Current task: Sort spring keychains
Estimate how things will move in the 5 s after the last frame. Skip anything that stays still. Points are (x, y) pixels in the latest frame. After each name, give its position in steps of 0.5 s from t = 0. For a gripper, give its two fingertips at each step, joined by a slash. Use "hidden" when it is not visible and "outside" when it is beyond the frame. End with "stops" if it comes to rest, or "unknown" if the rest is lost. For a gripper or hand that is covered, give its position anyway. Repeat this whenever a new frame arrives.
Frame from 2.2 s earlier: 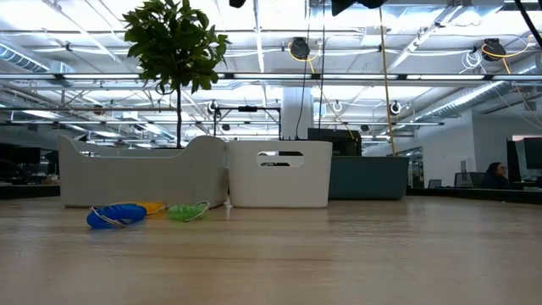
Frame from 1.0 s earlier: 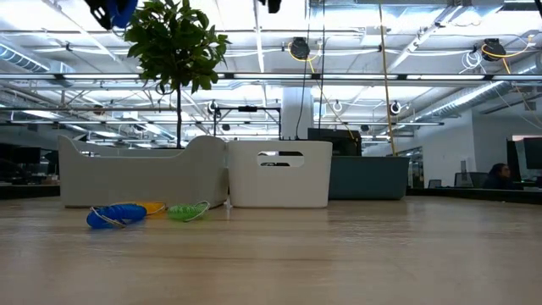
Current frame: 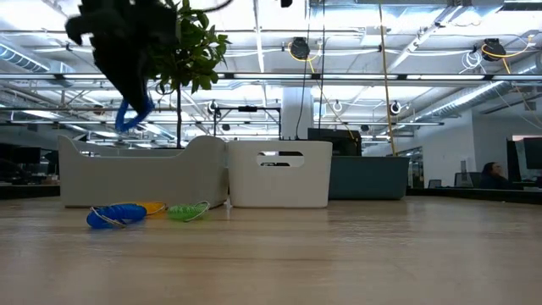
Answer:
blue spring keychain: (133, 112) (147, 144) hidden hidden hidden hidden hidden hidden hidden hidden hidden
robot's left gripper: (148, 114)/(147, 113) (160, 145)/(159, 145) (151, 165)/(151, 166) (145, 177)/(144, 178) (162, 168)/(154, 170) (152, 133)/(141, 131) (59, 116)/(24, 98) outside outside outside outside

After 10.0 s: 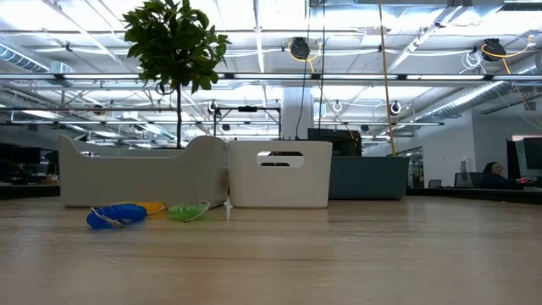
green spring keychain: hidden hidden hidden hidden (334, 68) (335, 98) (339, 132) (341, 156) hidden hidden hidden
robot's right gripper: outside outside outside outside (330, 59)/(330, 59) (336, 102)/(336, 102) (343, 133)/(343, 133) (347, 157)/(347, 157) (351, 173)/(351, 173) (353, 175)/(349, 174) (347, 161)/(342, 158)

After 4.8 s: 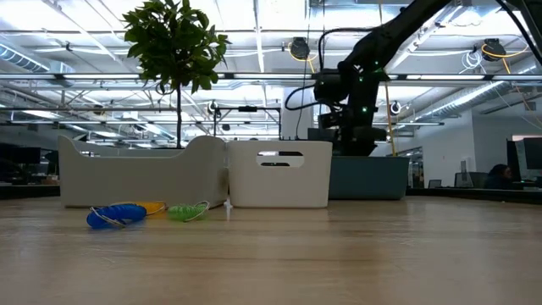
green spring keychain: (187, 213) (187, 213) (187, 213) (187, 213) (187, 213) (189, 212) (192, 212) (189, 213) (180, 209) (169, 205) (173, 212)
robot's left gripper: outside outside (236, 12)/outside (232, 88)/(211, 74) (212, 131)/(186, 126) (198, 186)/(166, 193) (197, 208)/(170, 216) (184, 212)/(170, 215) (179, 213)/(171, 215) (172, 211)/(172, 211) (183, 169)/(183, 169)
robot's right gripper: (352, 173)/(347, 171) (341, 135)/(340, 133) (304, 64)/(310, 67) (299, 8)/(305, 17) (298, 2)/(304, 10) outside outside outside outside stops

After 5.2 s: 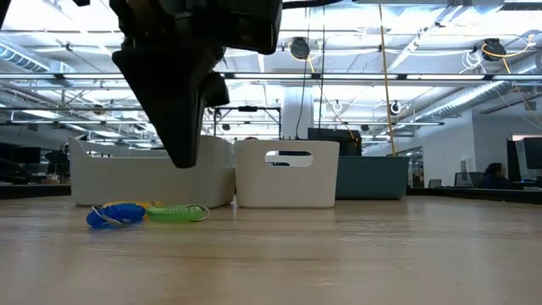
green spring keychain: (176, 213) (176, 213) (177, 214) (177, 214) (175, 182) (179, 104) (208, 10) hidden hidden hidden hidden
blue spring keychain: (116, 216) (116, 216) (116, 216) (109, 217) (98, 218) stops
robot's left gripper: (190, 166)/(190, 165) (201, 163)/(177, 165) (183, 217)/(150, 229) (164, 232)/(160, 233) (157, 215)/(157, 215) (167, 120)/(167, 120) (212, 3)/(211, 2) outside outside outside outside

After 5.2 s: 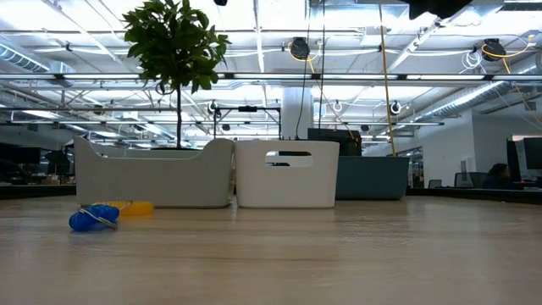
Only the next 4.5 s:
green spring keychain: hidden hidden hidden (331, 40) (368, 98) (360, 105) (354, 121) (349, 140) (346, 152) hidden
robot's right gripper: outside outside outside (318, 21)/(318, 21) (355, 84)/(355, 84) (351, 101)/(351, 101) (343, 103)/(343, 103) (343, 130)/(342, 130) (334, 162)/(334, 162) (342, 183)/(342, 182)

